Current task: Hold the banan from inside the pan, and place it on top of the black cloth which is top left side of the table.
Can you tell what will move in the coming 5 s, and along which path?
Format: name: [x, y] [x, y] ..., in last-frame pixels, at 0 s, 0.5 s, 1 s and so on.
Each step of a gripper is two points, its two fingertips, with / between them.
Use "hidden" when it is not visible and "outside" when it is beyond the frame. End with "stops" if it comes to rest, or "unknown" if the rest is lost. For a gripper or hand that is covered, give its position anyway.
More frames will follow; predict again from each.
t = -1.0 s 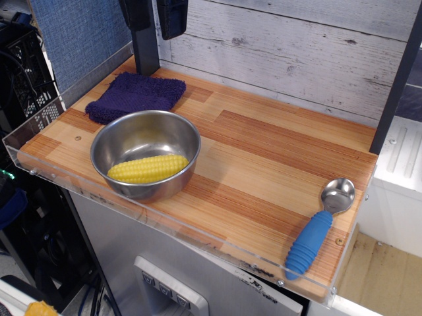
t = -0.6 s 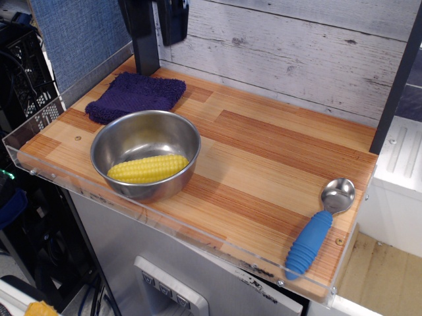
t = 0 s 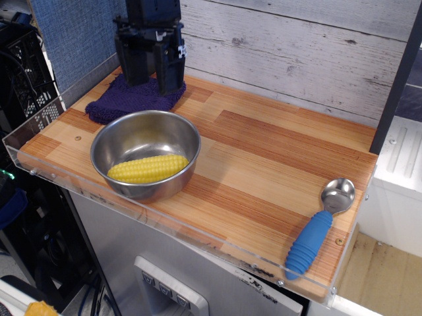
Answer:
yellow toy corn cob: [148, 169] [148, 169] [148, 169] [148, 169] [148, 169] [149, 168] [145, 165] [133, 111] [109, 72] [126, 75] [143, 77]
black robot gripper: [137, 83]/[171, 92] [136, 107]/[167, 119] [136, 124]/[169, 140] [135, 138]/[167, 153] [129, 149]/[158, 170] [131, 157]/[162, 179] [133, 160]/[156, 176] [118, 104]/[143, 117] [94, 67]/[120, 76] [112, 71]/[138, 79] [130, 75]/[157, 82]

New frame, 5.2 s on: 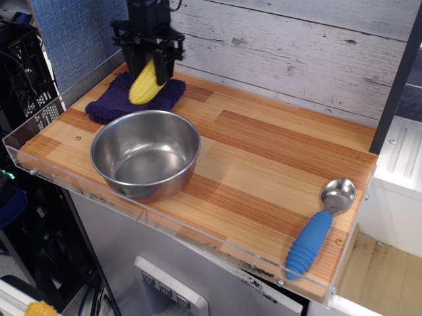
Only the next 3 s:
yellow toy corn cob: [150, 78] [140, 77] [137, 83] [136, 88] stops
black robot gripper: [137, 76]/[164, 83] [127, 74]/[153, 81] [122, 81]/[150, 89] [117, 84]/[152, 95] [125, 70]/[162, 81] [135, 52]/[175, 63] [142, 41]/[182, 53]

